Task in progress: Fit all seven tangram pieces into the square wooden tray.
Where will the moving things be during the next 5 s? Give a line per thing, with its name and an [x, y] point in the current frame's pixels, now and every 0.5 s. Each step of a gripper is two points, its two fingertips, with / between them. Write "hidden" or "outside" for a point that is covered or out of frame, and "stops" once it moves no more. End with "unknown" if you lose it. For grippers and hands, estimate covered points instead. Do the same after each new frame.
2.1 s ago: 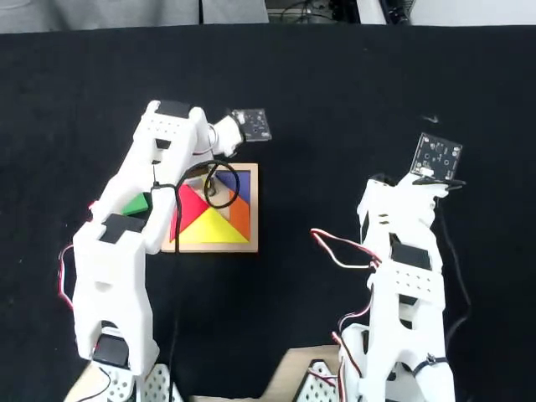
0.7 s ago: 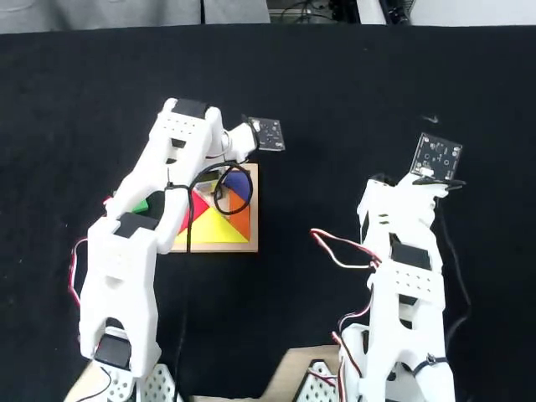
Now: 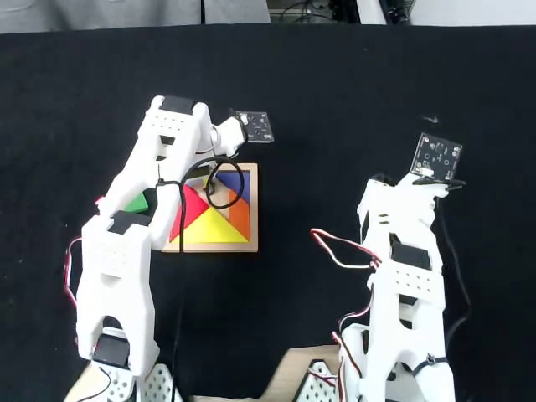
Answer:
green square piece: [131, 200] [131, 200] [131, 200] [131, 200] [131, 200] [139, 202] [146, 203] [146, 202] [145, 199] [135, 188] [177, 191]
left gripper: [203, 191]/[208, 194] [207, 177]/[212, 180] [165, 137]/[172, 140] [120, 167]/[147, 166] [107, 191]/[145, 183] [117, 202]/[155, 193] [127, 208]/[162, 197] [131, 209]/[162, 196] [130, 205]/[161, 193] [119, 194]/[153, 183] [164, 189]/[193, 196]

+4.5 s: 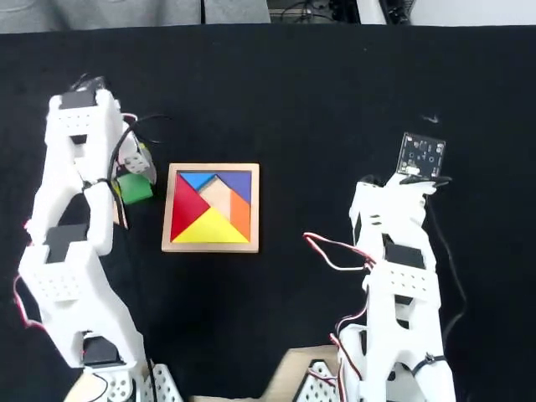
green square piece: [135, 188] [177, 191] [211, 193] [212, 191] stops
left gripper: [119, 194]/[153, 183] [164, 189]/[193, 196] [200, 184]/[226, 205] [201, 182]/[227, 203] [202, 180]/[228, 200] [200, 180]/[226, 200] [193, 169]/[214, 183] [186, 168]/[203, 180] [186, 168]/[202, 180] [188, 166]/[201, 175] [191, 166]/[203, 174]

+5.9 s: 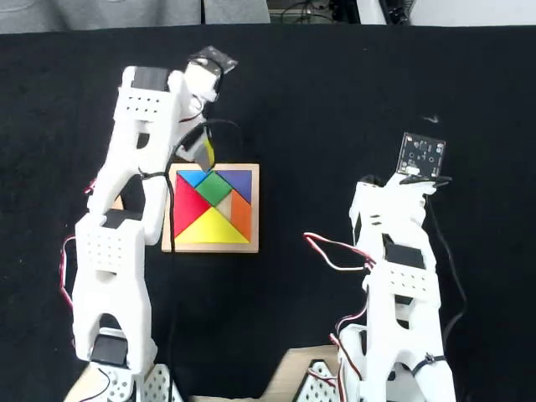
left gripper: [198, 167]/[207, 172] [214, 197]/[220, 201] [215, 196]/[221, 200] [214, 194]/[220, 198] [212, 191]/[218, 195] [209, 187]/[215, 191] [215, 196]/[221, 199] [221, 208]/[227, 212] [221, 208]/[226, 212] [224, 205]/[229, 208] [227, 210]/[233, 213]

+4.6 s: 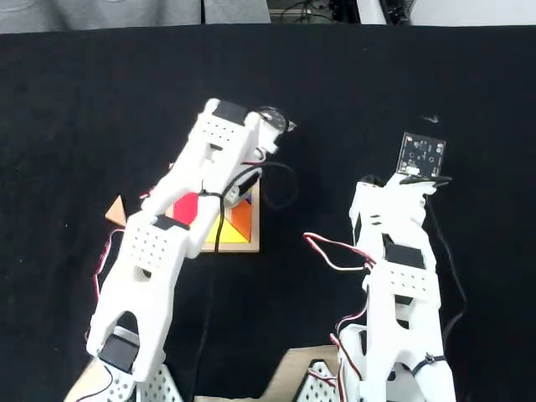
left gripper: [224, 204]/[230, 208] [228, 211]/[234, 214] [184, 161]/[191, 164] [97, 174]/[108, 174] [101, 194]/[124, 190] [101, 212]/[135, 204] [102, 222]/[136, 212] [104, 223]/[132, 214] [105, 224]/[132, 214] [103, 220]/[131, 210] [109, 212]/[139, 203]

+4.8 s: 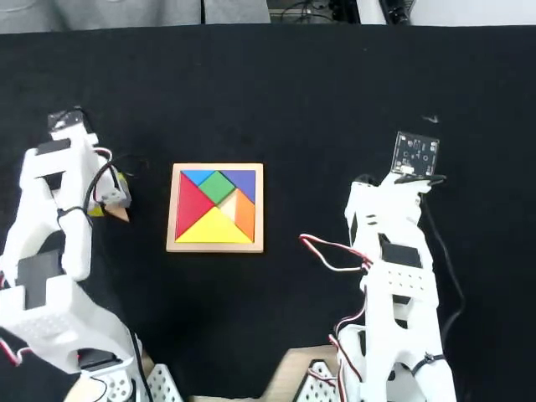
small tan triangle piece: [118, 208] [117, 209] [117, 209] [120, 207] [150, 204] [187, 202] [224, 199] [228, 204] stops
left gripper: [101, 216]/[129, 206] [121, 207]/[153, 199] [103, 222]/[139, 208] [106, 217]/[134, 206] [137, 212]/[163, 203] [174, 207]/[200, 200] [211, 203]/[237, 197] [214, 206]/[241, 201] [218, 210]/[245, 206] [174, 190]/[208, 183] [124, 166]/[159, 157]

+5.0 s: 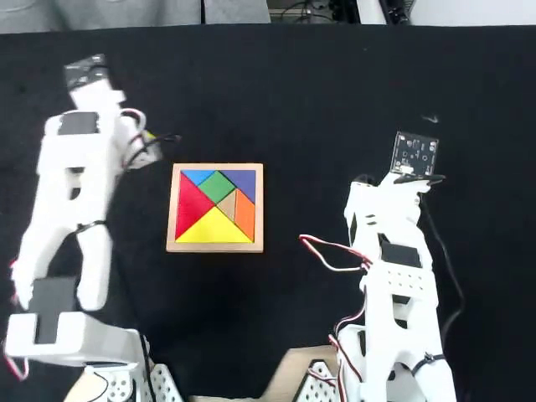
left gripper: [124, 166]/[159, 157] [74, 138]/[100, 134] [18, 85]/[26, 86] [34, 127]/[41, 128] [49, 168]/[56, 171] [71, 190]/[76, 193] [101, 183]/[106, 185] [114, 216]/[121, 217] [122, 242]/[129, 243] [126, 262]/[132, 263] [126, 262]/[132, 263]
right gripper: [363, 178]/[370, 179] [358, 175]/[365, 176] [389, 128]/[398, 129] [393, 155]/[401, 155] [396, 181]/[404, 182] [390, 187]/[398, 188] [372, 163]/[379, 164] [359, 196]/[365, 196] [350, 232]/[357, 233] [345, 271]/[352, 271] [345, 271]/[352, 271]

